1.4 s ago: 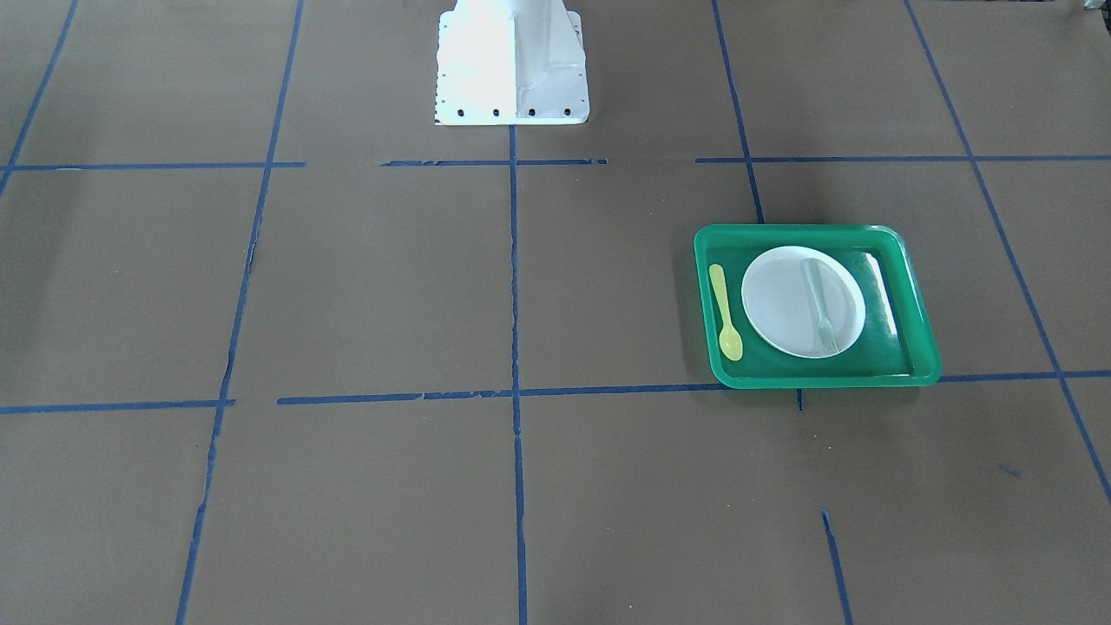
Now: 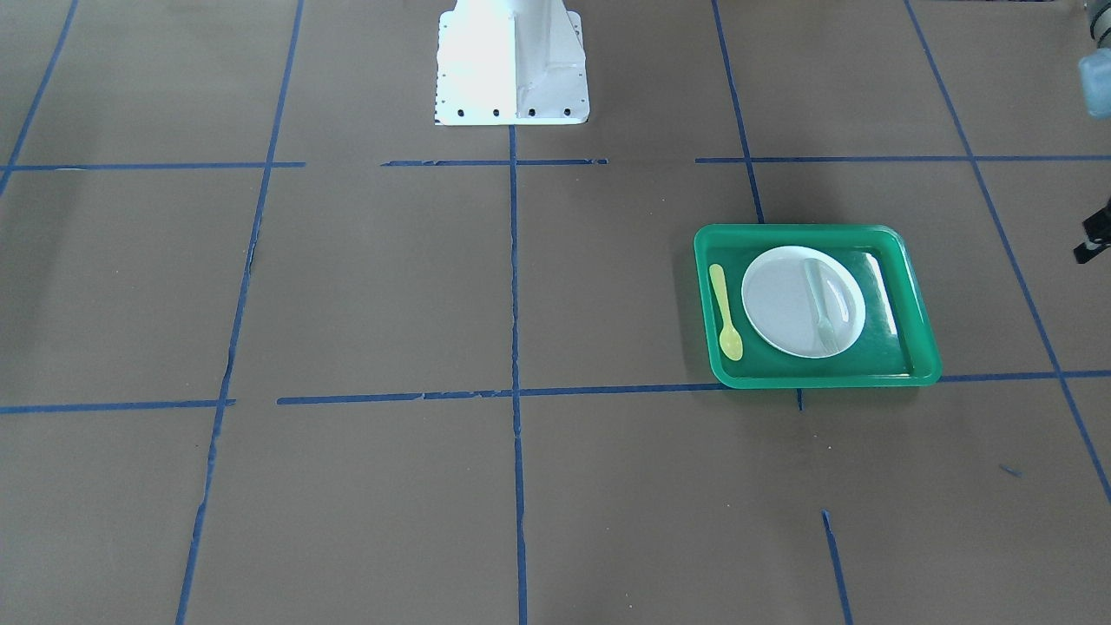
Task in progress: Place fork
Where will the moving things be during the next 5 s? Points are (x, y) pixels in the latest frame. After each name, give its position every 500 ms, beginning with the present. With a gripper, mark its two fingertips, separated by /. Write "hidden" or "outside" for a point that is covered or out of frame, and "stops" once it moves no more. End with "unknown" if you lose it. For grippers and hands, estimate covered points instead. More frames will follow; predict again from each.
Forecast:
pale green plastic fork: (819, 304) (819, 304) (819, 304) (819, 304) (819, 304) (820, 304) (833, 301) (847, 299) (869, 302) (892, 307) (891, 309)
robot's left gripper: outside/(1080, 258) (954, 297)/(896, 289) (880, 309)/(829, 303) (849, 306)/(803, 301) (832, 309)/(793, 305) (828, 310)/(797, 307) (817, 308)/(809, 307) (843, 306)/(834, 304) (882, 305)/(873, 305) (892, 312)/(884, 312) (893, 313)/(883, 314)

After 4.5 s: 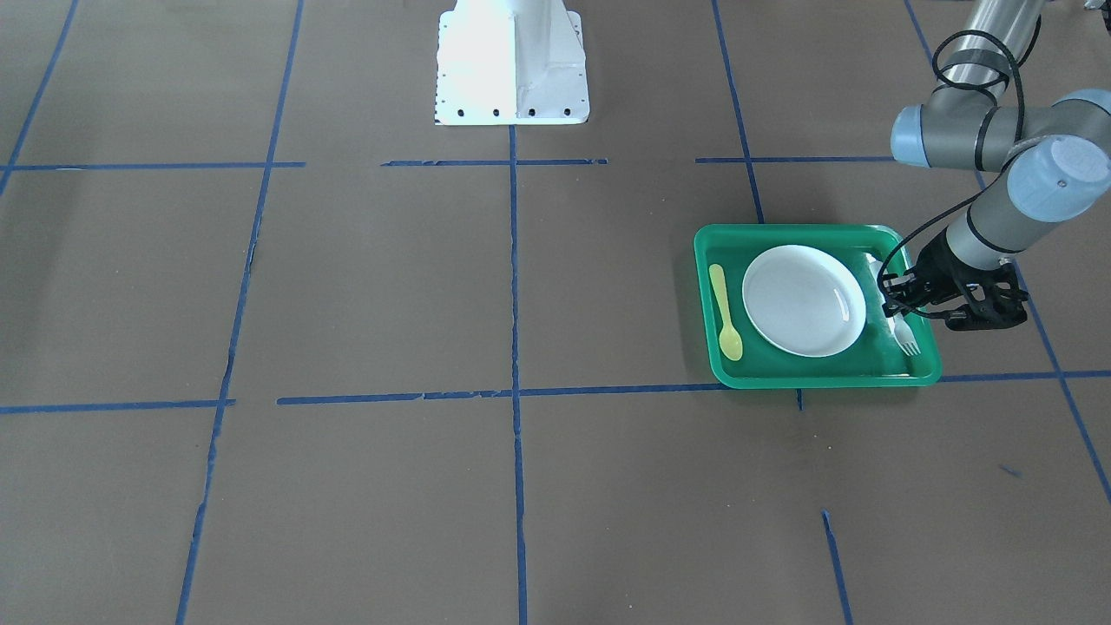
robot's left gripper: (892, 312)/(884, 313) (893, 313)/(883, 314) (909, 313)/(876, 314) (978, 307)/(945, 304) outside/(1094, 263) outside outside stops

